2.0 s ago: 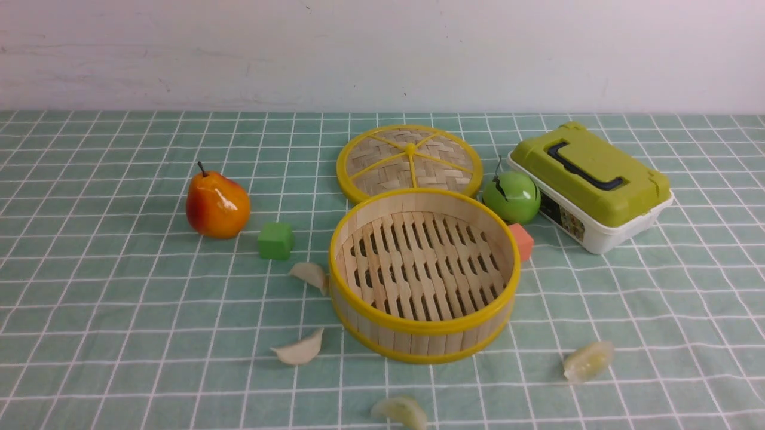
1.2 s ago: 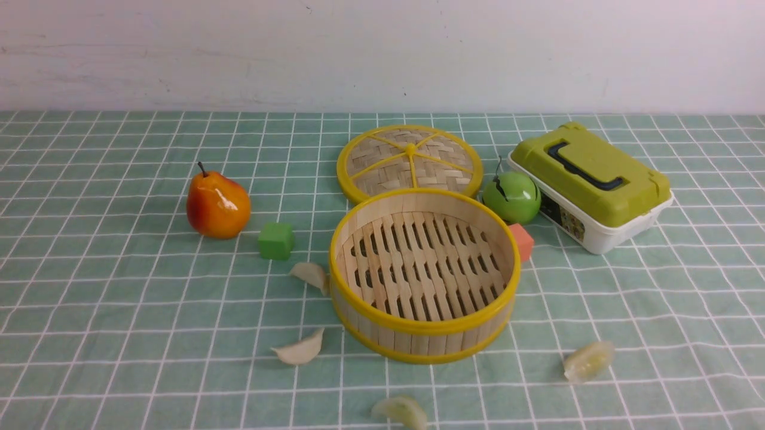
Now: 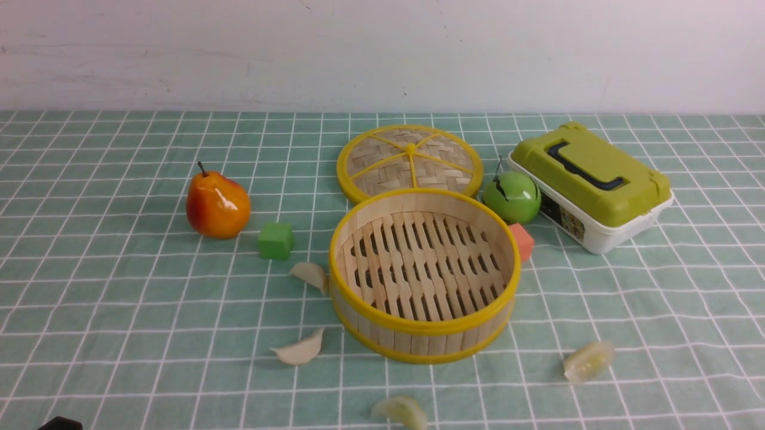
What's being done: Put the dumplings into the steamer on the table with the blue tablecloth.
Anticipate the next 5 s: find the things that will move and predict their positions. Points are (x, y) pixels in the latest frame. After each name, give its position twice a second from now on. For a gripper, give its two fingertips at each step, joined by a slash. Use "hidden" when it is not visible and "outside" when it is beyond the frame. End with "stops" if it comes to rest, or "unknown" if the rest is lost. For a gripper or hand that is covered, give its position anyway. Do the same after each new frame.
white dumpling: (310, 276) (310, 276) (310, 276) (310, 276) (310, 276) (308, 280) (336, 201) (445, 254) stops
robot's left gripper: outside (82, 410)/(82, 410) (158, 340)/(158, 340) (259, 274)/(302, 256) (286, 289)/(324, 263) (305, 281)/(320, 270) (333, 193)/(352, 188) (443, 246)/(462, 244) (373, 203)/(431, 214) (268, 286)/(309, 320) (290, 345)/(320, 375)
robot's right gripper: outside outside (679, 360)/(679, 360) (679, 375)/(680, 375) (679, 376)/(681, 375) (681, 374)/(684, 372) (682, 374)/(686, 372) outside outside outside outside

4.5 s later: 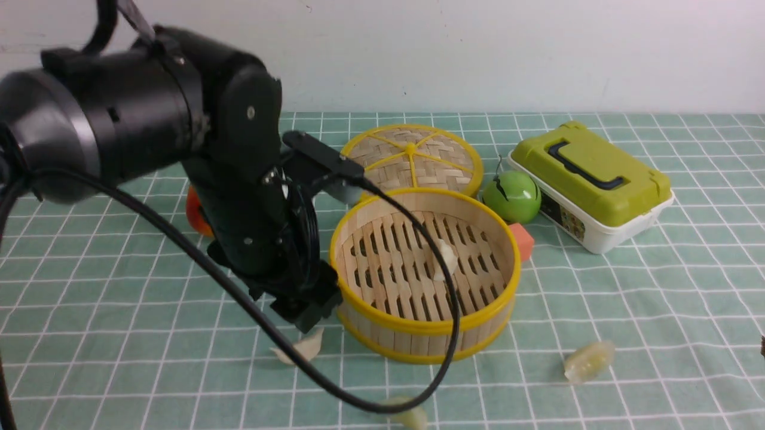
white dumpling: (299, 349) (299, 352) hidden hidden (404, 253) hidden hidden hidden (404, 253) stops
pale green dumpling: (400, 412) (400, 412) (400, 412) (400, 412) (400, 412) (400, 412) hidden hidden (393, 306) (378, 259) (377, 275)
robot's left gripper: (268, 286)/(309, 320) (290, 345)/(320, 375) (314, 268)/(331, 276) (386, 255)/(402, 259) (369, 233)/(411, 244) (388, 322)/(429, 355) (401, 398)/outside (400, 408)/outside (409, 261)/(428, 273) (366, 271)/(383, 275) (344, 175)/(384, 183)
robot's right gripper: outside outside outside outside outside outside outside outside outside (762, 377)/outside (701, 328)/(723, 321)

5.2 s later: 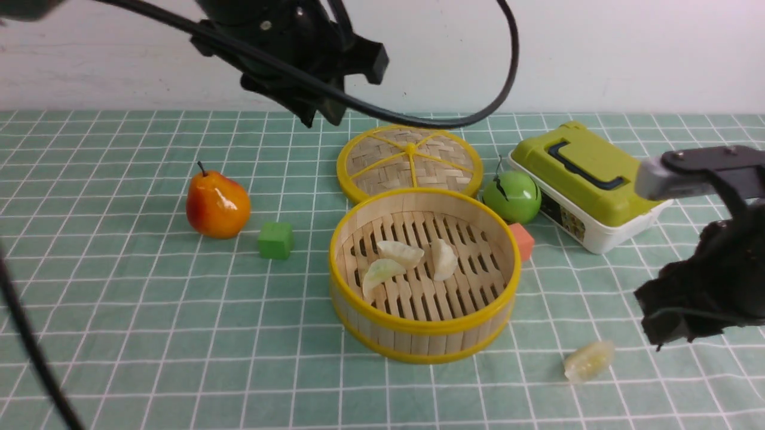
pale yellow-green dumpling: (588, 361) (588, 361) (583, 364) (459, 262) (424, 287) (426, 292) (428, 298) stops
robot's left gripper: (316, 113)/(340, 118) (180, 305)/(180, 305) (144, 342)/(144, 342) (89, 340)/(89, 340) outside outside stops
robot's right gripper: (649, 330)/(681, 324) (562, 356)/(619, 358) (564, 353)/(593, 355) (449, 245)/(476, 238) (410, 281)/(445, 269) (507, 177)/(508, 176) (736, 224)/(736, 224) outside outside outside outside

